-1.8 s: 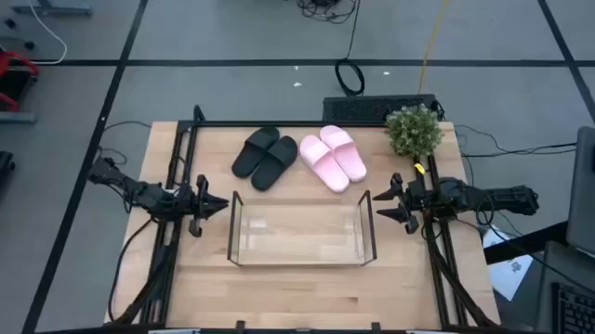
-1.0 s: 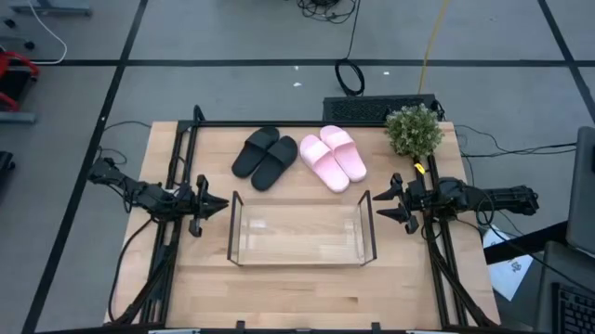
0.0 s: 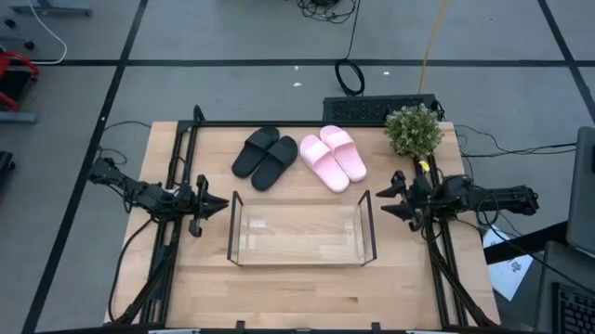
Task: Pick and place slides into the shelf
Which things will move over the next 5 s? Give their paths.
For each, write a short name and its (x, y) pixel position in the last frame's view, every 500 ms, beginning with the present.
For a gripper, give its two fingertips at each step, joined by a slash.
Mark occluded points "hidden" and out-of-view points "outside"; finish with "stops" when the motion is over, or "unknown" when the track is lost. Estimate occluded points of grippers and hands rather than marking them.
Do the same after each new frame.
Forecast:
robot's left gripper: (229, 203)/(229, 206) (229, 198)/(229, 201) (196, 169)/(194, 171) (175, 149)/(174, 152) (194, 143)/(194, 147) (191, 111)/(195, 113) (200, 113)/(204, 115) (188, 97)/(192, 99) (197, 86)/(201, 88) (213, 73)/(216, 76) (246, 60)/(247, 62)
robot's right gripper: (381, 208)/(376, 197) (422, 174)/(415, 163) (440, 164)/(438, 148) (449, 159)/(448, 138) (426, 159)/(427, 137) (389, 125)/(398, 109) (370, 121)/(380, 107) (334, 102)/(346, 88) (344, 80)/(359, 70) (344, 80)/(358, 70) (354, 80)/(369, 70)

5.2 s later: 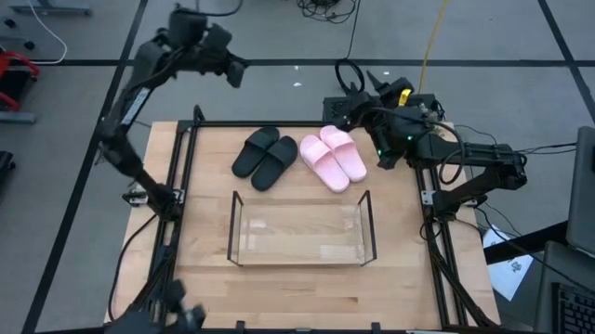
robot's left gripper: (249, 64)/(251, 65) (260, 74)/(261, 75) (258, 106)/(259, 107) (259, 114)/(260, 115) (261, 125)/(261, 127) (254, 142)/(254, 145) (258, 142)/(258, 145) (254, 138)/(254, 141) (259, 146)/(259, 149) (259, 146)/(259, 149) (256, 137)/(257, 147)

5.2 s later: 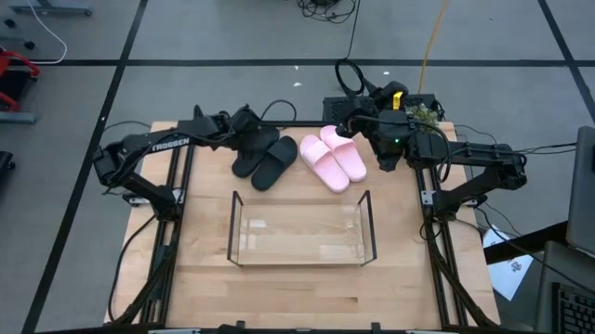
black slide sandal: (255, 152) (255, 152) (255, 152) (255, 152) (253, 150) (253, 150) (253, 150) (253, 150) (254, 127) (260, 127) (269, 151)
robot's left gripper: (256, 140)/(255, 152) (258, 142)/(256, 153) (261, 143)/(259, 153) (262, 143)/(261, 147) (259, 144)/(259, 145) (259, 139)/(258, 145) (258, 136)/(258, 145) (260, 136)/(259, 141) (257, 115)/(257, 115) (248, 95)/(248, 95) (276, 136)/(276, 136)
robot's right gripper: (351, 90)/(363, 79) (351, 90)/(364, 79) (351, 90)/(364, 80) (351, 90)/(364, 80) (351, 90)/(364, 80) (351, 90)/(364, 80) (351, 90)/(364, 80) (351, 90)/(364, 80) (352, 87)/(365, 77) (357, 79)/(371, 70) (359, 69)/(372, 60)

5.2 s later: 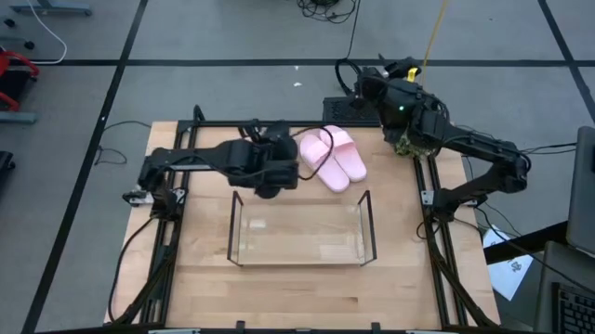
black slide sandal: (273, 161) (276, 192) (276, 213) (271, 219) (267, 225) (261, 230) (256, 231) (257, 231) (255, 232) (252, 233) (250, 234)
clear shelf with black frame: (302, 232) (302, 232) (302, 232) (302, 232) (302, 232) (300, 232) (296, 231) (296, 231) (294, 231) stops
robot's left gripper: (272, 142)/(272, 142) (276, 170)/(276, 170) (269, 203)/(269, 203) (260, 206)/(260, 206) (261, 211)/(261, 211) (257, 213)/(257, 213) (255, 214)/(255, 214) (255, 215)/(255, 215) (253, 218)/(253, 218) (250, 220)/(251, 223) (249, 220)/(252, 226)
robot's right gripper: (366, 64)/(380, 55) (384, 54)/(400, 46) (385, 55)/(400, 47) (385, 55)/(400, 47) (385, 56)/(400, 47) (384, 57)/(399, 48) (384, 58)/(399, 49) stops

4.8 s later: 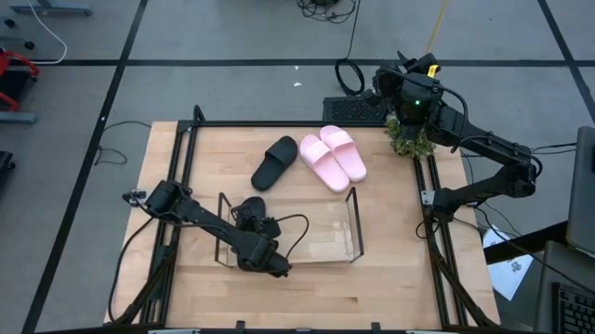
robot's left gripper: (249, 220)/(251, 225) (250, 220)/(254, 228) (254, 221)/(258, 228) (273, 215)/(277, 223) (266, 183)/(271, 192) (258, 196)/(261, 206) (253, 169)/(257, 178) (243, 142)/(246, 150) (262, 151)/(262, 156) (245, 180)/(245, 183) (241, 192)/(240, 195)
robot's right gripper: (383, 61)/(397, 53) (383, 63)/(397, 54) (383, 63)/(397, 54) (382, 64)/(396, 54) (356, 86)/(368, 74) (352, 94)/(364, 81) (352, 94)/(364, 82) (352, 95)/(364, 82) (352, 94)/(364, 82) (357, 92)/(369, 80) (357, 92)/(369, 80)

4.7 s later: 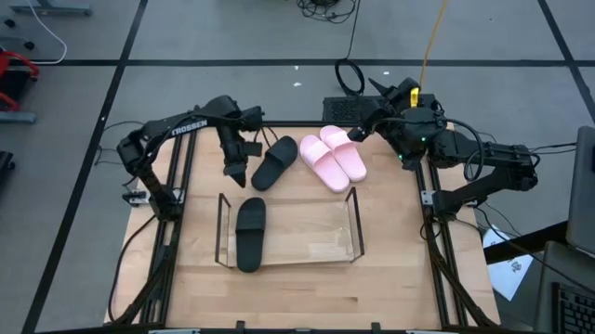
robot's left gripper: (244, 185)/(243, 188) (245, 193)/(243, 197) (248, 204)/(246, 208) (249, 201)/(248, 206) (247, 201)/(247, 206) (253, 208)/(252, 214) stops
robot's right gripper: (357, 92)/(369, 80) (356, 92)/(369, 80) (356, 92)/(369, 80) (356, 92)/(369, 80) (356, 92)/(369, 80) (356, 92)/(369, 80) (352, 102)/(364, 89) (351, 105)/(363, 92) stops

